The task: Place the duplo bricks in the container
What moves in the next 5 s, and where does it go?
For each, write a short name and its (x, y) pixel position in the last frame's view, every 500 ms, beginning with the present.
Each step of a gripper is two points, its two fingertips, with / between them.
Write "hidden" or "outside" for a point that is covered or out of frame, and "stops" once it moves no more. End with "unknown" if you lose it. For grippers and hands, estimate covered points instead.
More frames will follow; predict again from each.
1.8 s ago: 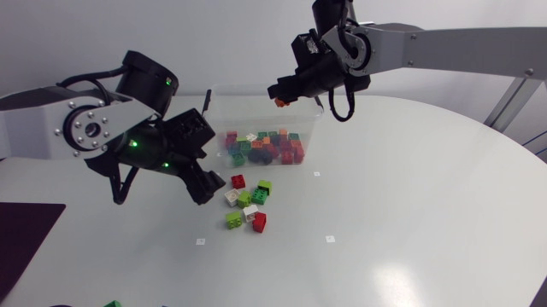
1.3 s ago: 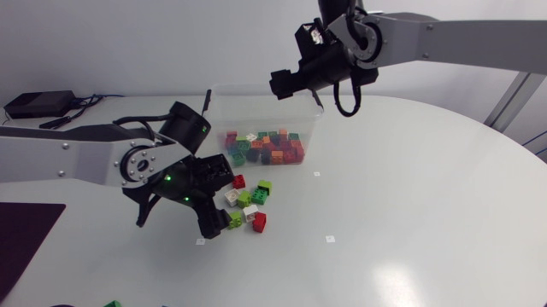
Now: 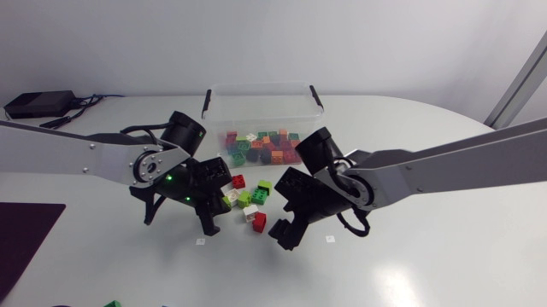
lime green duplo brick: (224, 204) (198, 189) (191, 178) (188, 144) (208, 103) (224, 118) (233, 139) (240, 144) stops
red duplo brick: (259, 222) (259, 222) (259, 222) (258, 220) (274, 196) (285, 158) (286, 125) (285, 97) (274, 91) (289, 132) (292, 134)
robot's left gripper: (227, 207)/(229, 214) (203, 193)/(206, 201) (195, 182)/(198, 190) (193, 148)/(197, 156) (211, 100)/(217, 105) (226, 97)/(234, 101) (208, 89)/(233, 104) (183, 113)/(208, 138) (154, 165)/(170, 196) (135, 239)/(141, 274) (122, 281)/outside
robot's right gripper: (269, 239)/(286, 213) (258, 236)/(273, 210) (256, 234)/(268, 212) (260, 228)/(265, 217) (275, 203)/(281, 193) (286, 167)/(294, 159) (288, 114)/(298, 109) (285, 95)/(295, 92) (278, 93)/(288, 90) (269, 101)/(292, 93) (270, 94)/(300, 85)

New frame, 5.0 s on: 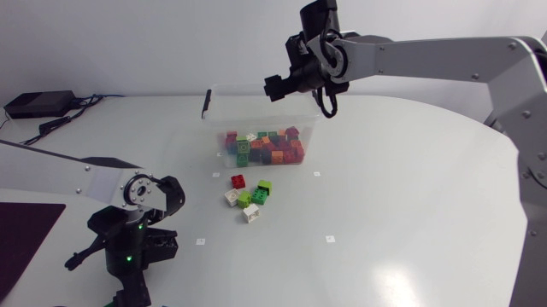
green duplo brick: (113, 305) hidden (117, 298) (125, 264) (131, 230) (130, 210) (128, 196) (130, 180) (137, 159) (165, 120) (200, 104)
robot's left gripper: (122, 281)/outside (108, 303)/outside (117, 300)/outside (128, 259)/(134, 270) (133, 224)/(141, 232) (129, 209)/(138, 215) (125, 194)/(134, 199) (127, 176)/(137, 181) (133, 161)/(143, 165) (163, 109)/(173, 113) (197, 95)/(207, 98)
robot's right gripper: (270, 94)/(300, 85) (265, 136)/(295, 119) (257, 214)/(285, 186) (230, 280)/(254, 241) outside/(226, 271) outside/(216, 285) outside/(209, 301) outside/(204, 305) outside (200, 286)/(212, 273) (238, 215)/(250, 207)

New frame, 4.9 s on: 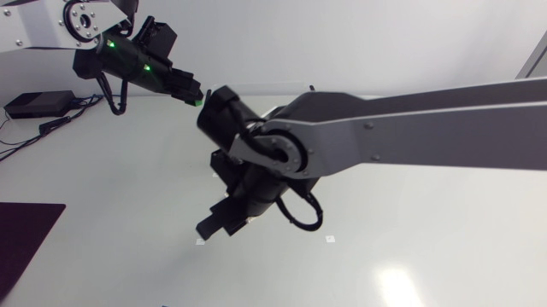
green duplo brick: (197, 100) (211, 123) (225, 145) (232, 156) stops
lime green duplo brick: hidden hidden (290, 98) (288, 91) (282, 100) (280, 142) (279, 144) (279, 144) hidden hidden hidden
blue duplo brick: hidden hidden hidden hidden hidden hidden hidden (177, 301) (179, 263) (182, 192) (194, 158)
white duplo brick: (250, 213) (250, 213) (250, 213) (250, 213) (250, 213) (250, 213) (250, 213) (250, 213) (250, 213) (250, 213) (255, 203)
robot's left gripper: (193, 98)/(203, 101) (214, 95)/(227, 99) (190, 99)/(216, 113) (171, 175)/(179, 211) (162, 257)/outside (167, 287)/outside (178, 296)/outside (181, 302)/outside (184, 264)/(182, 279) (186, 195)/(188, 207) (188, 158)/(193, 168)
robot's right gripper: (228, 228)/(241, 219) (273, 174)/(286, 171) (286, 115)/(298, 115) (282, 96)/(293, 96) (278, 93)/(290, 93) (277, 90)/(304, 88) (276, 136)/(306, 126) (259, 196)/(286, 179) (243, 214)/(267, 197) (240, 222)/(261, 206) (246, 225)/(258, 216)

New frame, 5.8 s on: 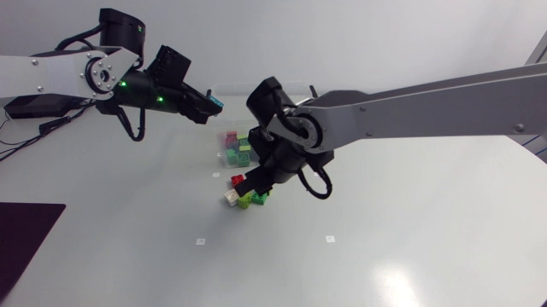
blue duplo brick: (214, 105) (228, 121) (242, 137) (256, 153) (256, 153) (256, 153) (256, 153) (256, 153) hidden hidden hidden
white duplo brick: (263, 188) (266, 155) (269, 122) (272, 90) (260, 124) (244, 140) stops
white duplo brick: (232, 197) (232, 197) (232, 197) (232, 197) (232, 197) (232, 197) (232, 196) (219, 195) (195, 179) (182, 150) (176, 121)
robot's left gripper: (215, 107)/(223, 113) (221, 101)/(240, 113) (191, 97)/(217, 119) (204, 157)/(222, 185) (217, 182)/(233, 208) (223, 183)/(238, 208) (232, 195)/(239, 208) (221, 198)/(226, 206) (195, 181)/(201, 190) (176, 144)/(184, 153) (176, 126)/(184, 133)
robot's right gripper: (257, 192)/(268, 186) (273, 165)/(284, 161) (274, 99)/(286, 97) (268, 98)/(279, 96) (265, 96)/(292, 92) (275, 119)/(307, 113) (273, 177)/(301, 162) (258, 211)/(278, 189) (247, 209)/(258, 183) (243, 214)/(248, 186) (245, 215)/(248, 196)

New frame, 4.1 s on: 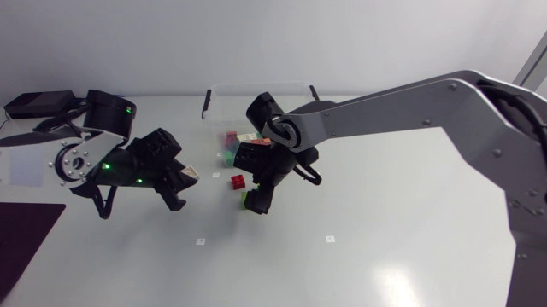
white duplo brick: (190, 175) (180, 143) (179, 118) (196, 105) (215, 104) (233, 129) (244, 146) stops
lime green duplo brick: (246, 200) (246, 200) (246, 200) hidden hidden (276, 121) (279, 79) (287, 107) (288, 134) (286, 148) (286, 148)
robot's left gripper: (190, 176)/(196, 185) (174, 138)/(181, 147) (177, 123)/(185, 131) (195, 107)/(203, 113) (219, 102)/(227, 107) (215, 98)/(236, 111) (211, 125)/(231, 148) (225, 168)/(238, 193) (231, 173)/(242, 197) (235, 171)/(245, 193) (236, 179)/(240, 187)
robot's right gripper: (247, 213)/(256, 185) (244, 213)/(248, 188) (244, 215)/(246, 198) (249, 215)/(250, 204) (257, 173)/(260, 162) (271, 126)/(276, 118) (276, 79)/(284, 74) (279, 78)/(289, 74) (276, 93)/(300, 83) (273, 118)/(302, 107) (254, 154)/(283, 142)

